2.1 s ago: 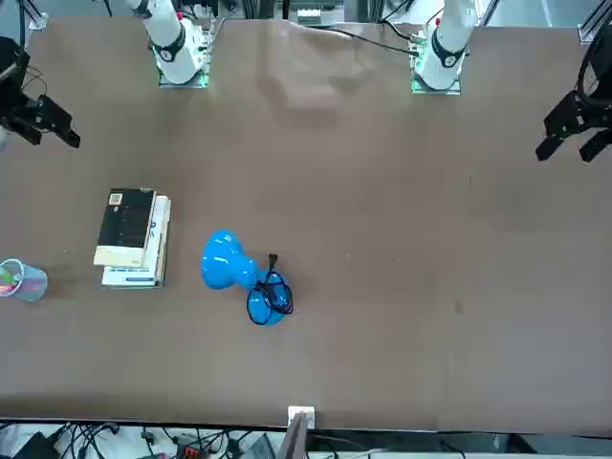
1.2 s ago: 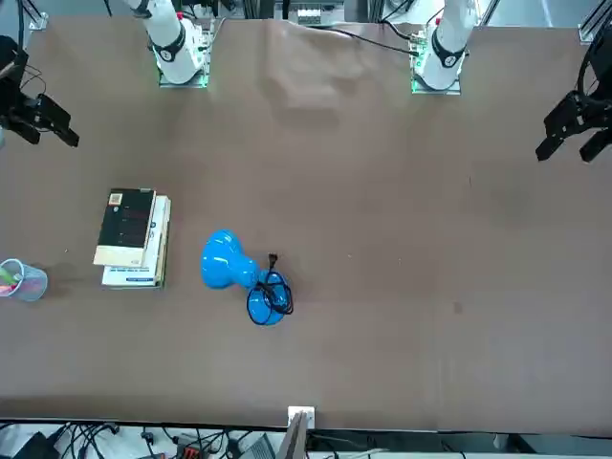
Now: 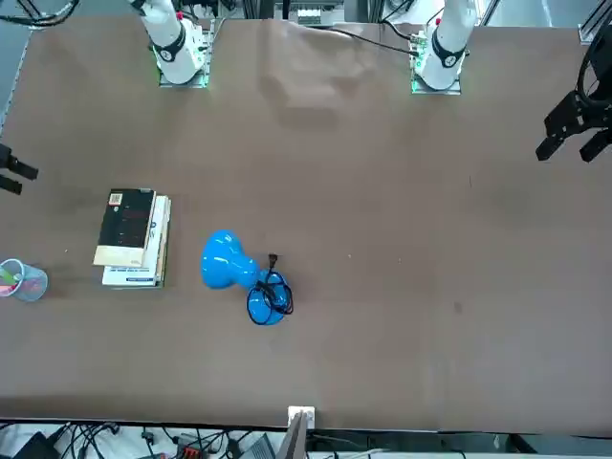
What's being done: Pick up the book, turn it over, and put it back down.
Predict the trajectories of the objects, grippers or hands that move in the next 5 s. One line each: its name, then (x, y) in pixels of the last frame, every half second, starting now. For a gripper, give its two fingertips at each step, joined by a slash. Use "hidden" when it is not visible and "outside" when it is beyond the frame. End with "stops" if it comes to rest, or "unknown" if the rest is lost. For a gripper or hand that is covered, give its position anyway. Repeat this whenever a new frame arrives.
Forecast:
left gripper: (37, 175)/(21, 189) (45, 186)/(36, 203) (52, 190)/(48, 207) (66, 198)/(66, 216) (76, 208)/(78, 219) (87, 217)/(90, 221) (101, 222)/(104, 226) (105, 224)/(109, 228) stops

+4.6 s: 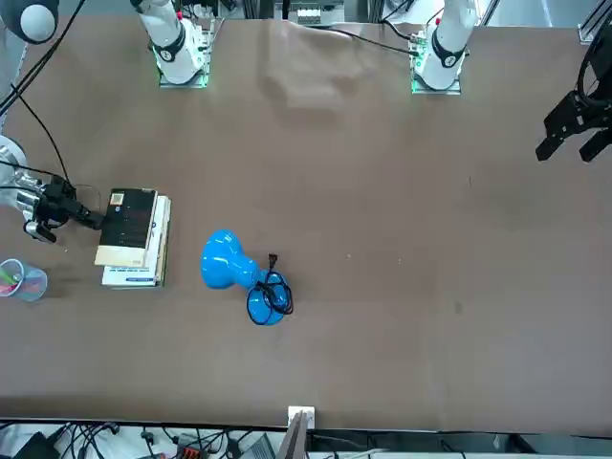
black and cream book: (126, 227) (127, 227) (128, 227) (129, 227) (115, 225) (94, 220) (71, 204) (50, 199) (59, 199) (74, 200) (71, 202)
left gripper: (108, 225)/(111, 229) (110, 225)/(112, 228) (111, 224)/(113, 227) (112, 224)/(114, 227) (95, 221)/(97, 223) (72, 213)/(74, 215) (49, 198)/(51, 201) (32, 197)/(34, 199) (45, 198)/(47, 200) (63, 198)/(66, 200) (65, 199)/(69, 200)

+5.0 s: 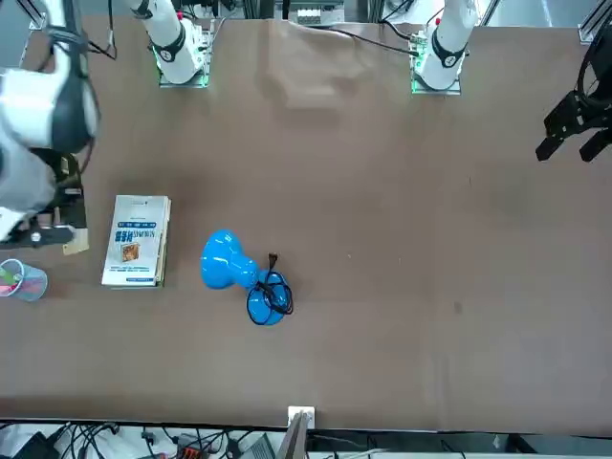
black and cream book: (71, 202) (75, 206) (76, 212) (81, 217) (92, 219) (99, 219) (104, 218) (109, 221) (114, 225) (119, 229) (121, 232)
left gripper: (65, 199)/(69, 200) (72, 201)/(76, 202) (76, 204)/(80, 205) (81, 208)/(84, 209) (93, 211)/(96, 213) (102, 211)/(105, 213) (109, 210)/(111, 213) (114, 213)/(117, 216) (120, 217)/(123, 220) (126, 222)/(129, 225) (129, 225)/(131, 228)

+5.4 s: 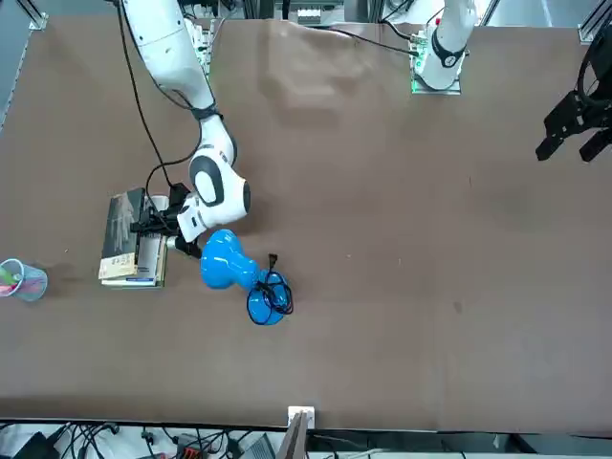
left gripper: (130, 228)/(133, 230) (131, 228)/(134, 230) (132, 228)/(135, 230) (132, 228)/(136, 230) (133, 227)/(139, 232) (134, 226)/(147, 234) (136, 226)/(155, 235) (134, 224)/(153, 234) (124, 216)/(150, 226) (109, 206)/(144, 209) (107, 195)/(99, 196)

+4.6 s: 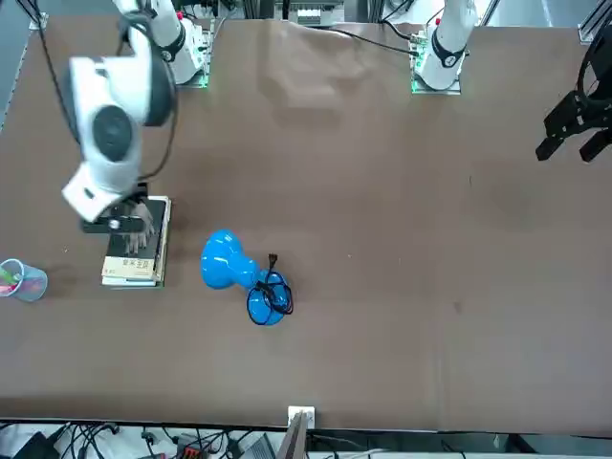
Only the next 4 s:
left gripper: (105, 204)/(142, 205) (108, 192)/(85, 193) (94, 182)/(55, 184) (84, 163)/(46, 165) (78, 151)/(40, 152) (77, 147)/(38, 148) stops

